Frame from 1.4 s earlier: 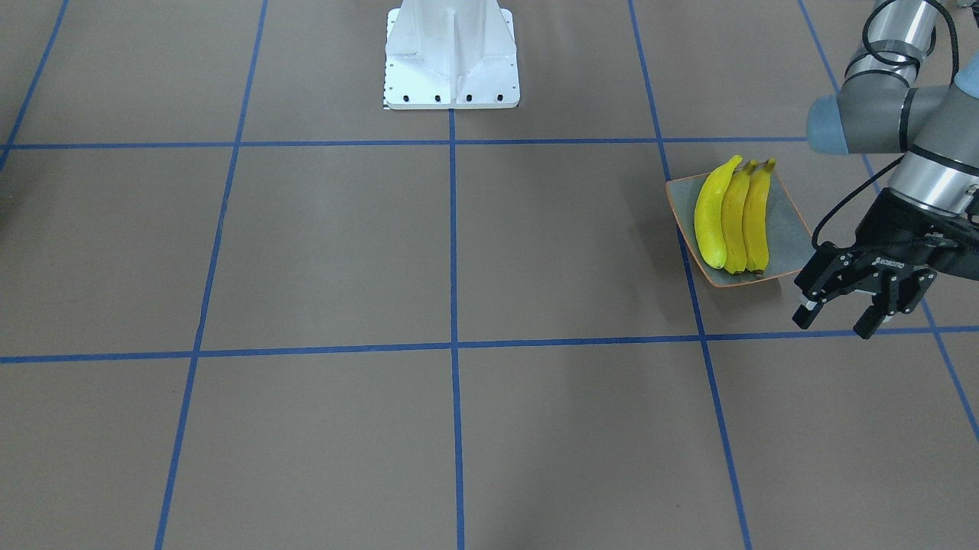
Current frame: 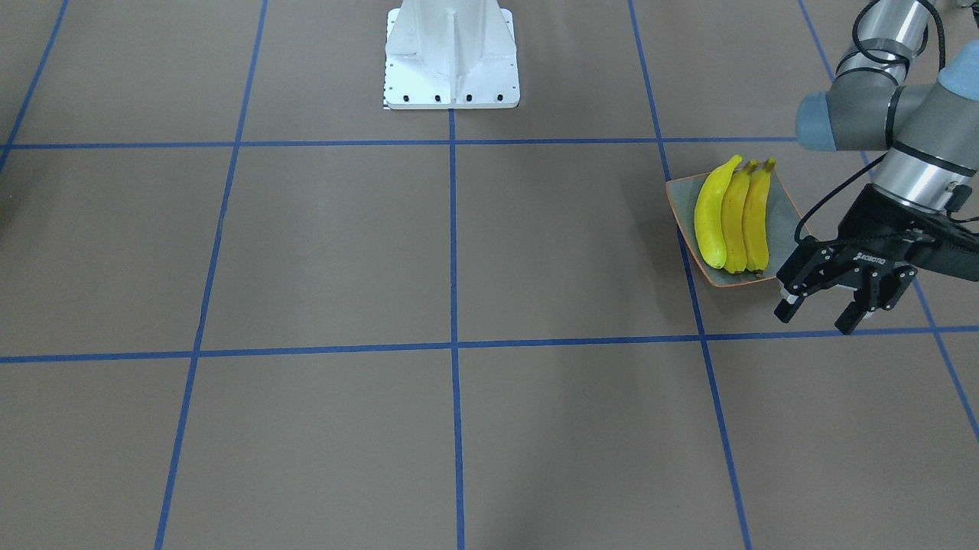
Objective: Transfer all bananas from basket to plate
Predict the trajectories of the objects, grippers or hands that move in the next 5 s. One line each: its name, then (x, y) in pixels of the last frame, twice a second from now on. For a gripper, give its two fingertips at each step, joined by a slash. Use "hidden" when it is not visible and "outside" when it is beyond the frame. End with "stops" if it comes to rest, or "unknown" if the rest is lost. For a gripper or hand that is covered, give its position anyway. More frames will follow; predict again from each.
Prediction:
robot's left gripper: (839, 332)/(783, 320) (832, 331)/(776, 319) (829, 330)/(772, 317) (827, 329)/(771, 317) (827, 329)/(771, 316) (824, 328)/(768, 315) stops

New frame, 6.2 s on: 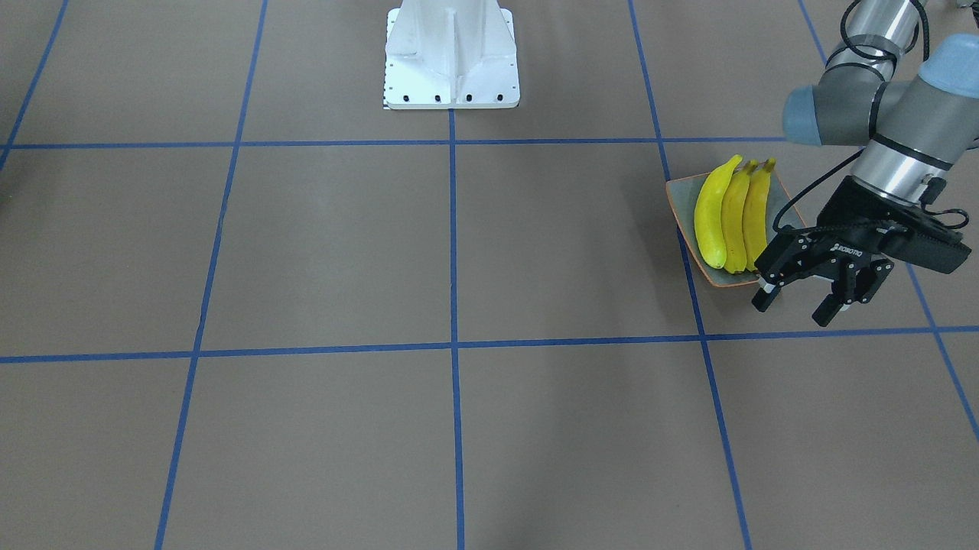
yellow banana: hidden hidden hidden hidden hidden hidden (74, 338) (204, 279) (333, 221) (402, 190) (415, 186)
robot's left gripper: (815, 324)/(759, 309) (815, 321)/(759, 306) (814, 320)/(758, 305) (816, 321)/(759, 307) (815, 324)/(760, 311) (799, 321)/(750, 314) (698, 311)/(654, 304) (600, 276)/(561, 261) (544, 248)/(506, 224) (509, 227)/(470, 200) (476, 211)/(435, 181)
robot's right gripper: outside outside outside outside outside outside (123, 281)/(97, 288) (302, 221)/(281, 228) (385, 156)/(365, 166) (410, 136)/(391, 148) (417, 136)/(399, 148)

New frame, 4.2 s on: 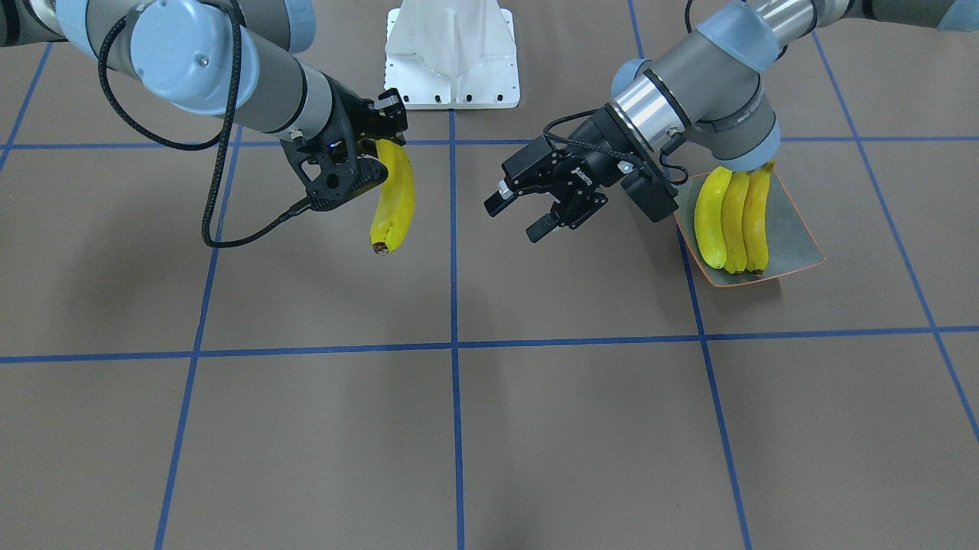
yellow banana: (395, 192) (409, 188) (416, 186) (419, 184) (422, 182) (424, 180) (426, 180) (426, 181) (427, 183) (451, 208) (511, 231)
robot's left gripper: (530, 239)/(491, 213) (491, 218)/(451, 189) (464, 208)/(423, 179) (453, 207)/(412, 178) (442, 204)/(399, 174) (435, 207)/(395, 180) (421, 209)/(402, 197) (421, 208)/(405, 197) (427, 213)/(410, 204) (444, 235)/(428, 228) (562, 268)/(548, 262)
robot's right gripper: (401, 142)/(381, 153) (415, 135)/(397, 147) (419, 135)/(401, 147) (421, 132)/(402, 145) (424, 128)/(406, 141) (425, 125)/(407, 139) (425, 125)/(407, 138) (436, 114)/(390, 144) (430, 119)/(376, 150) (381, 121)/(324, 154) (261, 200)/(195, 221)

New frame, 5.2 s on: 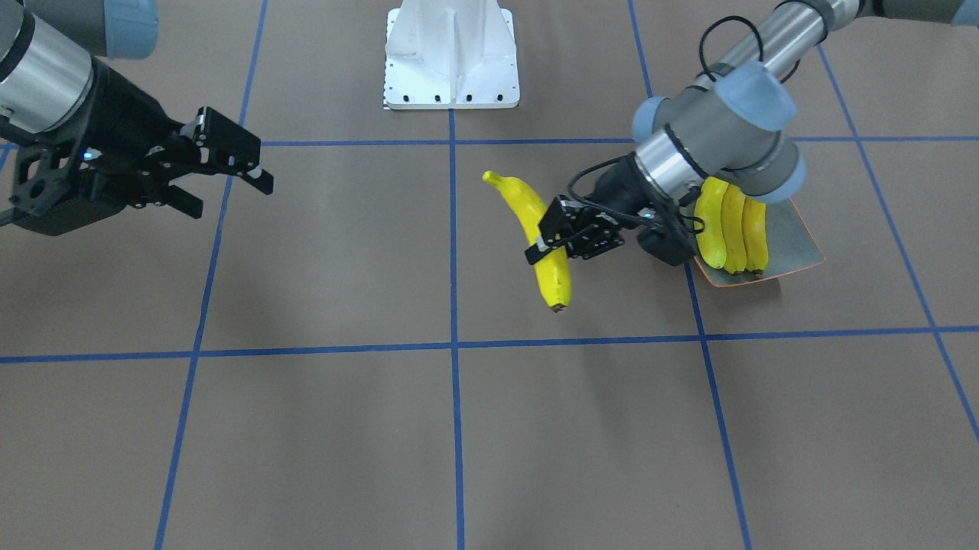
yellow banana: (540, 238) (652, 230) (765, 221) (812, 217) (802, 218) (793, 220) (787, 223) (780, 226) stops
robot's left gripper: (632, 270)/(618, 264) (773, 264)/(760, 254) (807, 252)/(795, 242) (808, 250)/(796, 240) (791, 247)/(779, 238) (790, 249)/(778, 239) (800, 253)/(776, 233) (810, 278)/(776, 254) (875, 344)/(826, 333) outside/(955, 361) outside
robot's right gripper: (238, 230)/(168, 244) (221, 258)/(150, 266) (222, 262)/(152, 268) (225, 262)/(155, 268) (227, 262)/(157, 268) (231, 261)/(162, 267) (232, 261)/(163, 267) (225, 264)/(156, 269) (180, 283)/(110, 282) (74, 302)/outside outside

